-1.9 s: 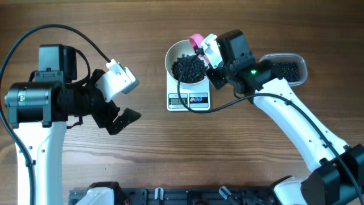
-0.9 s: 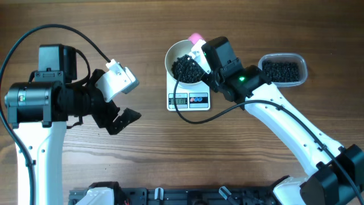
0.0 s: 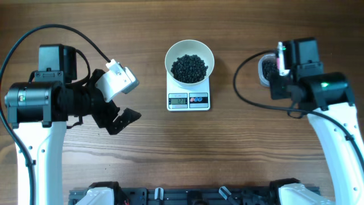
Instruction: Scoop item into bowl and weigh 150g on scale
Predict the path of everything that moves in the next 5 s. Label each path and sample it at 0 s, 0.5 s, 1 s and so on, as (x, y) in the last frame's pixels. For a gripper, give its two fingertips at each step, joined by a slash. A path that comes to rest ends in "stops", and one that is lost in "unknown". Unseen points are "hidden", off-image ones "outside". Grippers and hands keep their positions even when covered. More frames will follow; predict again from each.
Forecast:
pink scoop: (282, 63) (297, 66) (288, 68) (284, 68) (280, 68) (279, 68) (278, 69) (278, 70) (279, 71) (283, 74) (284, 72)
robot's right gripper: (286, 82)/(287, 82) (298, 90)/(299, 90) (295, 80)/(296, 80) (295, 81)/(295, 81) (297, 75)/(298, 74) (300, 75)/(300, 74) (290, 85)/(291, 85) (278, 87)/(278, 87) (274, 92)/(275, 92) (281, 95)/(282, 95) (289, 92)/(290, 92)

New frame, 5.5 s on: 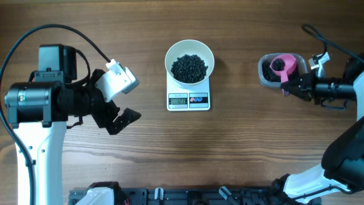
pink scoop: (283, 68) (257, 59) (217, 55) (201, 56) (200, 54) (200, 53) (201, 51) (201, 48) (202, 45) (199, 45) (211, 44)
robot's right gripper: (281, 85)/(282, 85) (256, 78)/(256, 78) (218, 75)/(219, 75) (209, 80)/(209, 80) (211, 77)/(211, 77) (214, 76)/(215, 75) (213, 75)/(213, 75) (215, 68)/(215, 67) (215, 68)/(216, 67) (212, 69)/(212, 69) (217, 68)/(218, 68)

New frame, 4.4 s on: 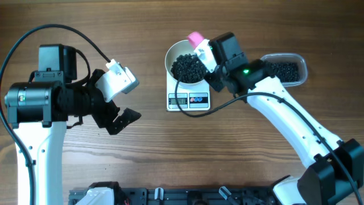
pink scoop: (199, 46) (200, 45) (254, 41) (283, 62) (286, 66) (283, 66) (280, 66) (285, 62) (290, 60) (282, 65) (276, 69)
robot's right gripper: (213, 69)/(213, 68) (215, 68)/(215, 67) (256, 69)/(256, 69) (282, 90)/(283, 90) (287, 93)/(287, 93) (285, 89)/(286, 88) (283, 87)/(284, 86) (293, 85)/(294, 84) (299, 79)/(300, 79) (291, 86)/(292, 86) (280, 89)/(281, 89)

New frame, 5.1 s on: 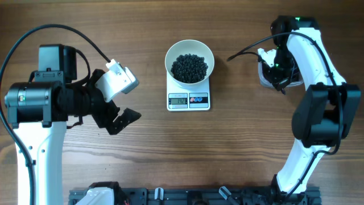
pink scoop: (274, 69) (281, 70) (288, 69) (289, 60) (246, 51) (202, 61) (202, 55) (201, 50) (201, 48) stops
robot's right gripper: (279, 89)/(279, 89) (283, 90)/(284, 90) (292, 87)/(292, 87) (290, 79)/(290, 79) (249, 72)/(249, 72) (213, 80)/(214, 80) (214, 78)/(215, 77) (214, 71)/(215, 71) (210, 66)/(211, 65) (210, 67)/(211, 66) (213, 70)/(213, 69)

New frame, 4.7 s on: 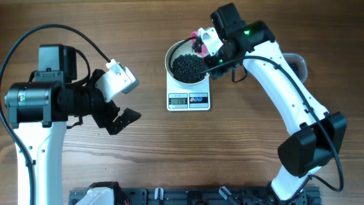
pink scoop: (200, 46) (200, 46) (199, 46) (199, 46) (221, 48) (242, 51) (267, 55) (282, 57) (283, 53) (227, 33) (196, 37)
robot's right gripper: (211, 69)/(212, 69) (213, 69)/(213, 69) (210, 68)/(211, 68) (207, 69)/(208, 69) (201, 72)/(201, 71) (223, 68)/(224, 68) (272, 79)/(273, 79) (302, 80)/(303, 80) (290, 77)/(291, 77) (229, 51)/(229, 51) (209, 64)/(210, 63)

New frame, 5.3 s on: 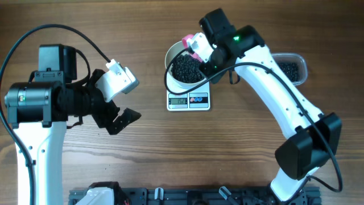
pink scoop: (192, 48) (192, 61) (191, 59) (191, 60) (186, 28) (187, 37) (190, 56) (190, 60) (189, 64) (192, 63) (194, 60)
robot's right gripper: (210, 70)/(210, 70) (212, 77)/(212, 77) (216, 72)/(216, 71) (215, 74)/(215, 73) (214, 47)/(214, 46) (214, 58)/(214, 58) (208, 71)/(208, 71) (208, 71)/(208, 70) (209, 82)/(210, 81) (209, 74)/(211, 73) (207, 74)/(208, 73)

